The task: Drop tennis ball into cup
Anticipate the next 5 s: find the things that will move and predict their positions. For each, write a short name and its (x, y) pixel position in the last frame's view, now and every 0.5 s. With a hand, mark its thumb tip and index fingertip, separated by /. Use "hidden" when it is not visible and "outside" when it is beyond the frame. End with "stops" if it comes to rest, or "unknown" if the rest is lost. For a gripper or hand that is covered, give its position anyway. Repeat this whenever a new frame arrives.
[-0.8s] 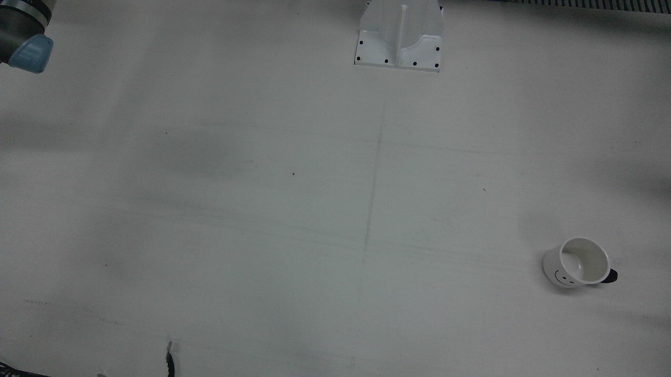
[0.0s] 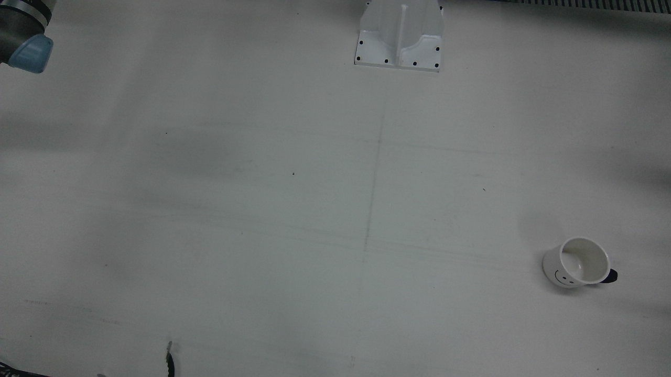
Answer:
yellow-green tennis ball: hidden hidden hidden hidden hidden (601, 245) (594, 253) (587, 260) (582, 264) (579, 266) (576, 267)
five-fingered robot hand: outside outside (648, 191)/(663, 256) (624, 194)/(637, 252) (585, 200)/(596, 245) (566, 205)/(573, 247) (567, 210)/(570, 258) (569, 214)/(566, 269) outside outside outside

